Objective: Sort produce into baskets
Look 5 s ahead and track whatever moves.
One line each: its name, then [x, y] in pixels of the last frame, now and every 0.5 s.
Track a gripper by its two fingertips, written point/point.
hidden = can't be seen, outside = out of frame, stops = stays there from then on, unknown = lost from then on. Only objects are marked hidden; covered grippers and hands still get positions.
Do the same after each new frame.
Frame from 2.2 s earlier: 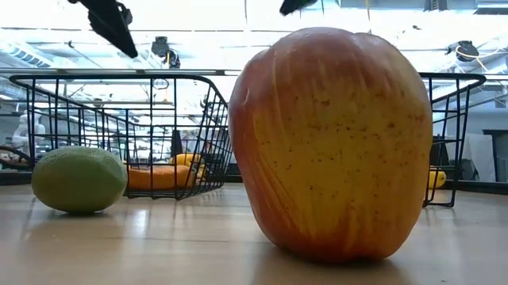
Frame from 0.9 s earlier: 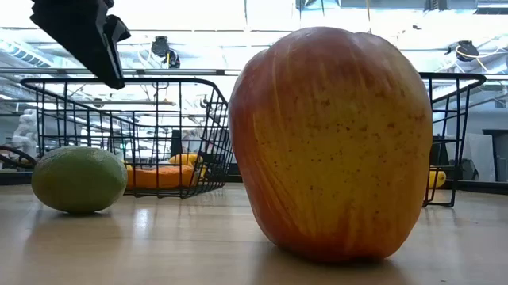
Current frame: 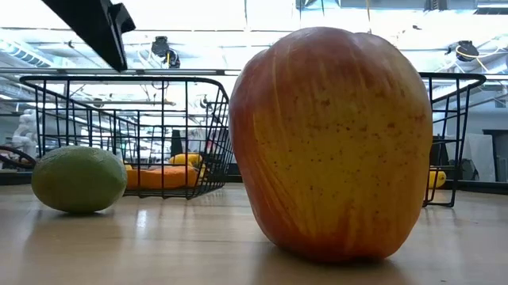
black wire basket: [379, 139] [379, 139] [379, 139] [379, 139] [379, 139] [379, 139] [379, 139] [382, 138] [391, 137] stops
robot's left gripper: [123, 71]/[119, 67] [120, 76]/[108, 69] [121, 80]/[113, 75] [124, 91]/[119, 88] [120, 92]/[106, 84] [153, 31]/[136, 2] outside outside [191, 12]/[196, 14] stops
robot's right gripper: outside outside outside outside outside [315, 8]/[309, 12] [305, 63]/[305, 69] [313, 129]/[314, 131] [310, 136]/[313, 141] [305, 128]/[315, 134] [302, 155]/[310, 159]

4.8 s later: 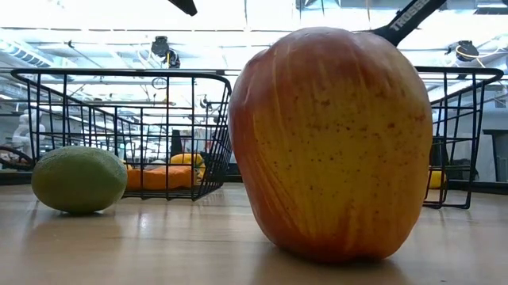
green bell pepper: hidden hidden hidden hidden hidden hidden hidden hidden hidden [250, 32] [221, 45]
robot's right gripper: [302, 146]/[311, 151] [301, 162]/[309, 164] [303, 165]/[309, 163] [305, 164]/[309, 162] [304, 152]/[308, 151] [304, 165]/[310, 162] [305, 172]/[310, 168] [305, 170]/[308, 167] [302, 118]/[307, 120] [268, 38]/[272, 55] [214, 10]/[220, 34]

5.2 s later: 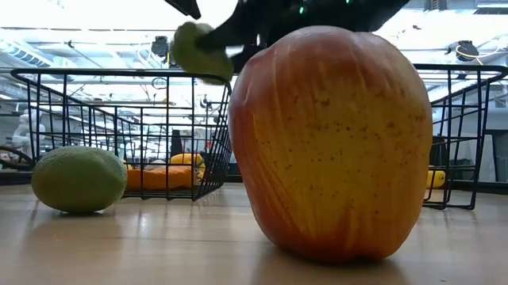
green bell pepper: [202, 53] [178, 113] [163, 157] [160, 168] stops
robot's right gripper: [201, 45]/[210, 65] [195, 57]/[208, 81] [248, 10]/[254, 35] [356, 69]/[374, 69] [377, 120]/[396, 120] [388, 146]/[405, 146] [392, 159]/[408, 161] [390, 167]/[405, 172] [395, 181]/[411, 182] [394, 180]/[403, 181] [374, 152]/[384, 153]

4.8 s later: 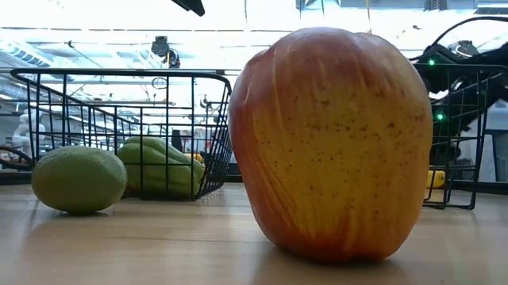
black wire basket: [398, 135] [386, 136] stops
green cucumber: hidden hidden hidden hidden [291, 44] [287, 40] [287, 41] [284, 43] [267, 51] [178, 65] [154, 78]
robot's left gripper: [190, 10]/[203, 15] [190, 11]/[203, 15] [201, 4]/[210, 11] [251, 2]/[255, 2] [269, 25]/[267, 36] [268, 32]/[265, 46] [268, 34]/[265, 44] [266, 37]/[264, 44] [246, 42]/[244, 50] [148, 56]/[151, 61] [128, 69]/[137, 72]
robot's right gripper: [383, 168]/[393, 170] [375, 128]/[384, 128] [345, 74]/[347, 84] [337, 41]/[333, 57] [323, 46]/[318, 62] [318, 40]/[314, 58] [319, 41]/[314, 58] [319, 40]/[314, 58] [322, 10]/[312, 47] outside/[318, 36] outside/[318, 38]

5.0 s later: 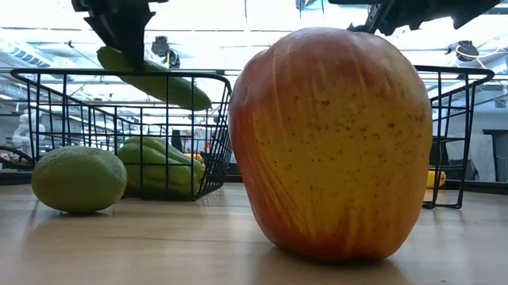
yellow bell pepper: [188, 168] [188, 168] [188, 168] [188, 168] [188, 168] [188, 168] [188, 168] [188, 168] [188, 168] [189, 167] [192, 150]
robot's left gripper: [128, 69]/[137, 72] [151, 57]/[160, 66] [172, 53]/[176, 63] [196, 82]/[193, 92] [210, 108]/[202, 112] [199, 133]/[190, 137] [185, 137]/[177, 139] [187, 144]/[175, 147] [192, 157]/[180, 160] [192, 161]/[180, 164] [192, 149]/[182, 154]
robot's right gripper: outside/[318, 38] [327, 25]/[323, 58] [332, 16]/[325, 51] [335, 22]/[326, 53] [342, 40]/[331, 66] [340, 47]/[330, 68] [341, 48]/[330, 69] [341, 48]/[330, 69] stops

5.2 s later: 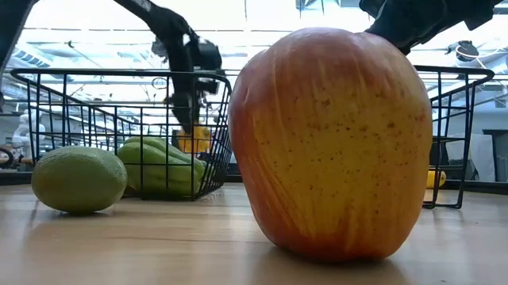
yellow bell pepper: [194, 139] [198, 50] [206, 54] [202, 98] [199, 122] [202, 148] [204, 158] stops
robot's left gripper: [195, 129]/[188, 133] [193, 42]/[194, 35] [191, 45]/[192, 34] [186, 95]/[199, 97] [192, 114]/[207, 114] [192, 116]/[207, 117] [199, 75]/[215, 59] [201, 67]/[215, 48] [199, 68]/[213, 45] [199, 65]/[211, 42] [202, 62]/[214, 37]
robot's right gripper: [343, 52]/[332, 72] [343, 52]/[332, 72] [344, 52]/[333, 73] [344, 54]/[334, 75] [343, 52]/[333, 74] [336, 59]/[335, 80] [361, 70]/[379, 65] [395, 119]/[420, 111] [413, 155]/[436, 142] [415, 174]/[440, 157] [414, 175]/[440, 158]

